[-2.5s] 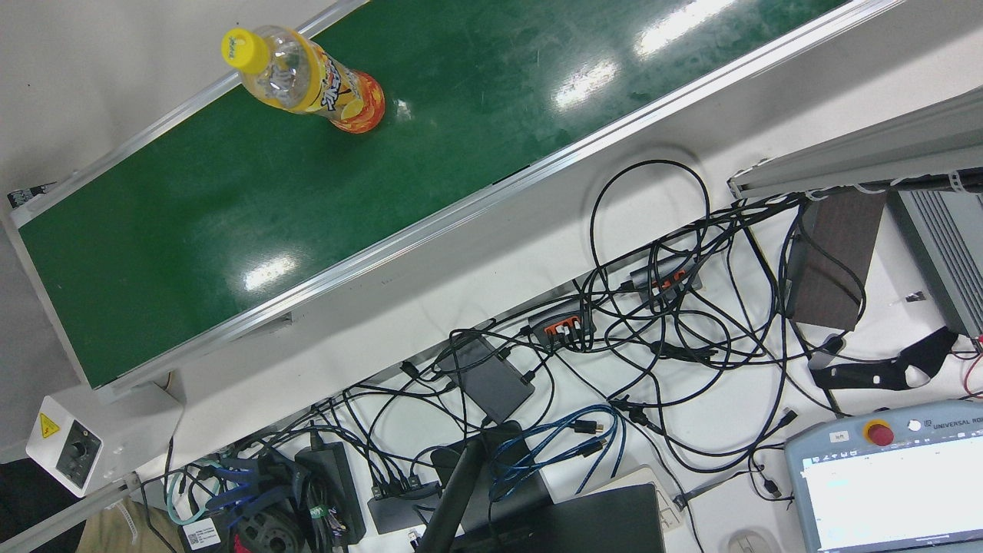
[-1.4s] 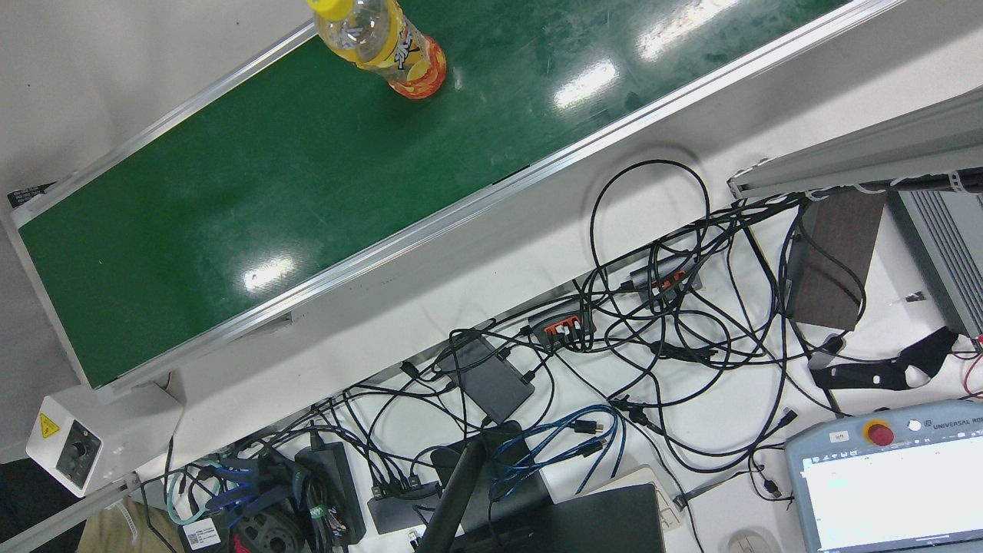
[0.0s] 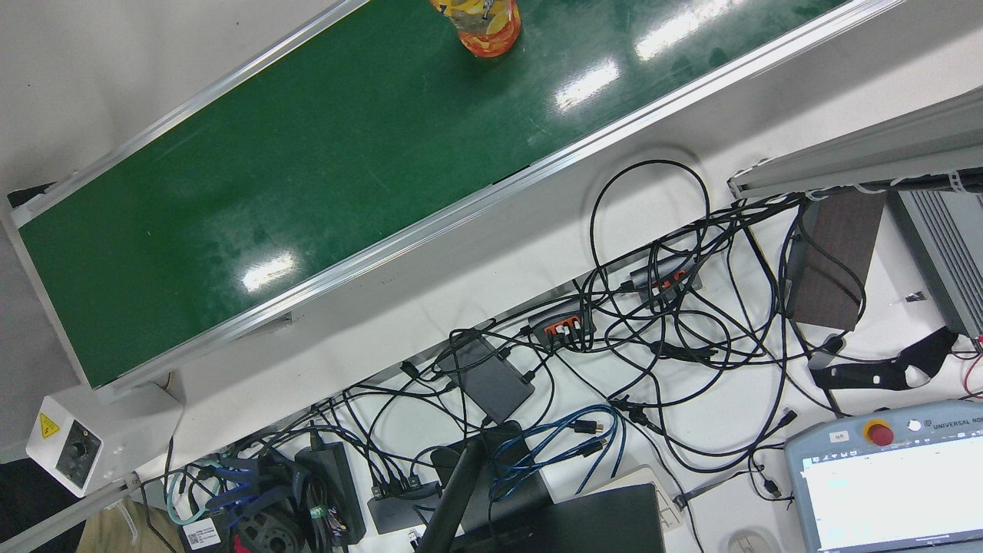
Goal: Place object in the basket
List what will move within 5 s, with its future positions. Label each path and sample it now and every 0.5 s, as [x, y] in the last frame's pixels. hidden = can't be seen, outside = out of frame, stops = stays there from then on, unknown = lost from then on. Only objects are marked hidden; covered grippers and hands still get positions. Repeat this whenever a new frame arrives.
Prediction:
iced tea bottle with yellow cap: [476, 0] [513, 1] [549, 1] [574, 2] hidden hidden hidden hidden hidden hidden hidden

